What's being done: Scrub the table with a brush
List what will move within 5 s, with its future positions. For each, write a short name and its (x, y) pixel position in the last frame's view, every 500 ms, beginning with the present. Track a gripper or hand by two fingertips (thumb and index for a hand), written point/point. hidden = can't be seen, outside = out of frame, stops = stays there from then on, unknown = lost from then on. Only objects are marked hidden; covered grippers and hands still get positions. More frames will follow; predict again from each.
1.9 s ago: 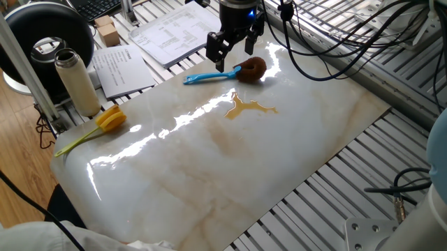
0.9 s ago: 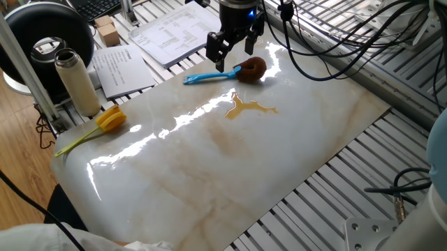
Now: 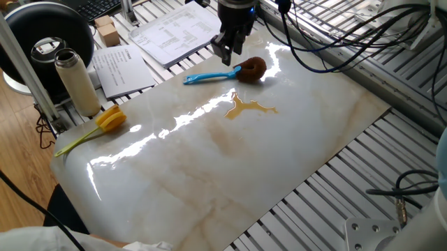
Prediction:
gripper: (225, 64)/(236, 53) (222, 60)/(231, 46) (224, 59)/(231, 46) (228, 60)/(235, 47) (229, 58)/(235, 46) (231, 59)/(237, 48) (231, 58)/(235, 46) (225, 62)/(229, 50) (229, 63)/(236, 44) (227, 63)/(233, 45) (224, 64)/(229, 47)

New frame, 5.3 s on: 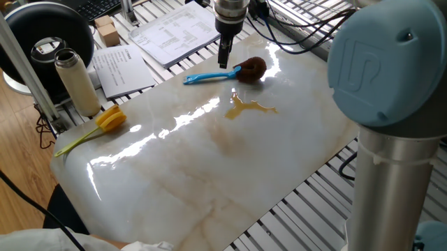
blue-handled brown scrub brush: (232, 73) (232, 73) (232, 73) (232, 73) (232, 73) (232, 73) (232, 73) (231, 74) (229, 75) (223, 72) (213, 73)
gripper: (223, 67)/(227, 49) (227, 68)/(231, 49) (226, 75)/(231, 57) (219, 82)/(224, 65) (211, 83)/(216, 68) (205, 84)/(208, 70) (210, 83)/(211, 70) (211, 80)/(212, 78) (210, 79)/(210, 78) (201, 70)/(201, 70) (192, 71)/(192, 70)

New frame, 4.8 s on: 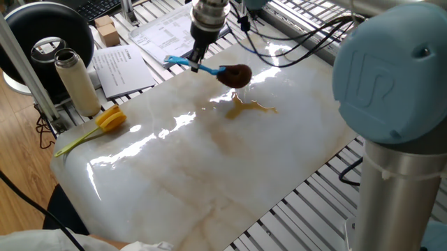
blue-handled brown scrub brush: (216, 72) (208, 74) (202, 75) (207, 77) (215, 80) (222, 86) (224, 92) (226, 94) (222, 91) (222, 87) (226, 85)
gripper: (194, 69)/(195, 69) (187, 71)/(187, 71) (181, 71)/(181, 71) (187, 73)/(187, 73) (197, 77)/(197, 77) (201, 80)/(201, 80) (206, 87)/(206, 87) (204, 89)/(204, 89) (204, 84)/(204, 84) (196, 83)/(196, 83) (191, 87)/(191, 86)

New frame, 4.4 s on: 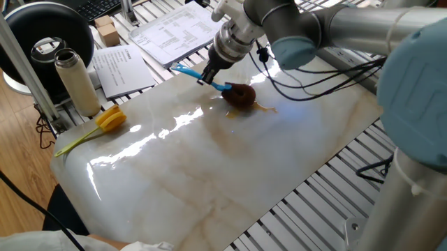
blue-handled brown scrub brush: (221, 87) (225, 85) (229, 84) (227, 85) (216, 91) (215, 91) (229, 90) (244, 90) (229, 89) (215, 88) (216, 85)
gripper: (200, 81)/(200, 81) (190, 88)/(190, 87) (205, 80)/(206, 80) (208, 78)/(208, 78) (196, 85)/(196, 84) (190, 83)/(190, 83) (208, 83)/(208, 83) (225, 85)/(225, 85) (206, 85)/(207, 85) (185, 83)/(185, 83) (197, 76)/(197, 75)

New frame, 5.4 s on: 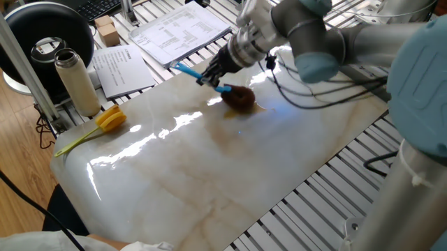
blue-handled brown scrub brush: (221, 89) (209, 100) (211, 95) (224, 82) (218, 94) (217, 95) (226, 86) (233, 84) (231, 85) (222, 84) (213, 88)
gripper: (199, 80)/(199, 80) (187, 91)/(187, 91) (188, 87)/(188, 86) (203, 76)/(203, 76) (199, 83)/(199, 83) (190, 92)/(190, 91) (203, 79)/(203, 79) (214, 79)/(214, 79) (210, 81)/(210, 80) (201, 77)/(201, 77) (191, 81)/(191, 80)

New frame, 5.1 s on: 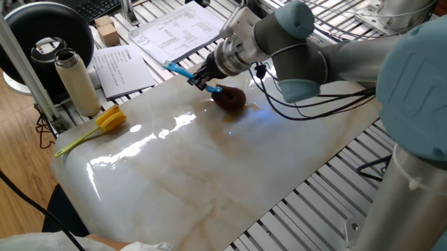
blue-handled brown scrub brush: (212, 89) (228, 89) (218, 93) (216, 96) (227, 95) (229, 98) (233, 97) (237, 94) (242, 95) (227, 99) (227, 108)
human hand: outside outside outside outside (117, 160)/(105, 148) (220, 89)/(221, 66) (199, 107)/(193, 87) (145, 147)/(129, 134) (74, 217)/(57, 221) (68, 233)/(50, 241) (70, 234)/(52, 241)
gripper: (192, 81)/(192, 80) (206, 81)/(206, 81) (199, 89)/(199, 88) (194, 86)/(194, 86) (215, 86)/(215, 86) (208, 91)/(208, 91) (190, 90)/(190, 90) (209, 88)/(209, 88) (221, 90)/(221, 90) (203, 94)/(203, 94) (203, 103)/(203, 103)

